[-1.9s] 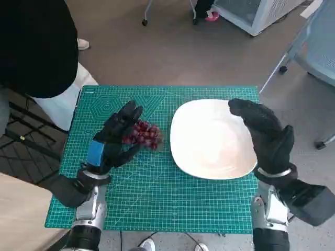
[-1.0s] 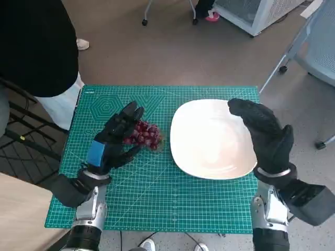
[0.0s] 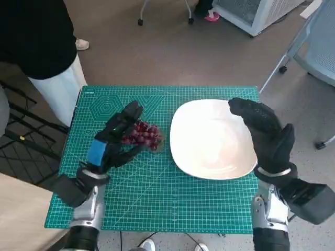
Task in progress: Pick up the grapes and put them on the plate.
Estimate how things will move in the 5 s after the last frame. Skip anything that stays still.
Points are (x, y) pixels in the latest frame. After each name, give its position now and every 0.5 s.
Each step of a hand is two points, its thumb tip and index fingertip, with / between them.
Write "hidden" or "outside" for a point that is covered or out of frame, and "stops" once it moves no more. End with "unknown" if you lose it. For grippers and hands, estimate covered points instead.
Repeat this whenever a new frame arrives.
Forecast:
left black-gloved robot hand: (144, 146)/(136, 102) (141, 157)/(141, 102) (140, 161)/(149, 108) (142, 158)/(152, 109) (143, 155)/(151, 109) (145, 155)/(150, 112) (146, 154)/(150, 113) (147, 154)/(151, 114) (147, 154)/(151, 115) (148, 148)/(153, 115) (148, 145)/(155, 116)
person's bare hand: outside outside outside outside outside outside (75, 43)/(74, 51) (138, 54)/(146, 60) (129, 56)/(135, 61) (131, 58)/(137, 64) (132, 60)/(139, 65)

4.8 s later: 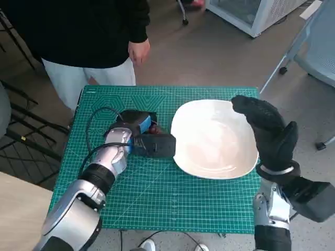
bunch of red grapes: (144, 133) (144, 133) (143, 133) (142, 130) (138, 123) (136, 119) (135, 118) (153, 120) (183, 122) (205, 128) (214, 131)
left black-gloved robot hand: (148, 145)/(155, 116) (148, 145)/(155, 116) (147, 144)/(155, 116) (146, 142)/(154, 113) (143, 136)/(152, 104) (140, 133)/(149, 95) (139, 133)/(149, 92) (157, 135)/(169, 93) (187, 136)/(202, 94) (208, 141)/(225, 103) (217, 143)/(234, 108)
right black-gloved robot hand: (294, 122)/(233, 99) (293, 122)/(233, 99) (293, 122)/(233, 99) (293, 122)/(233, 98) (293, 120)/(233, 97) (293, 118)/(232, 96) (292, 117)/(231, 95) (295, 117)/(233, 94) (298, 118)/(235, 94) (305, 122)/(242, 96) (313, 128)/(249, 99)

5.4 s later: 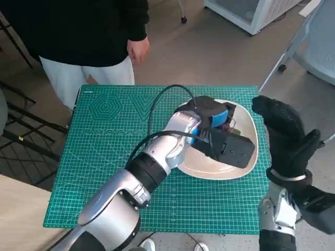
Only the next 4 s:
bunch of red grapes: (216, 130) (218, 129) (214, 145) stops
left black-gloved robot hand: (219, 142)/(234, 107) (221, 142)/(236, 107) (218, 150)/(233, 110) (205, 142)/(222, 99) (185, 110)/(179, 65) (153, 116)/(145, 69) (144, 123)/(134, 72) (138, 128)/(128, 79) (136, 130)/(128, 83)
right black-gloved robot hand: (317, 131)/(254, 100) (314, 131)/(252, 100) (312, 130)/(250, 100) (310, 130)/(249, 100) (310, 128)/(248, 99) (306, 127)/(245, 99) (304, 125)/(242, 97) (303, 122)/(241, 95) (303, 120)/(241, 94)
person's bare hand: (130, 58)/(137, 64) (132, 58)/(139, 64) (132, 58)/(139, 64) (129, 59)/(136, 65) (130, 59)/(137, 65) (128, 59)/(134, 65) (101, 58)/(109, 67) outside outside

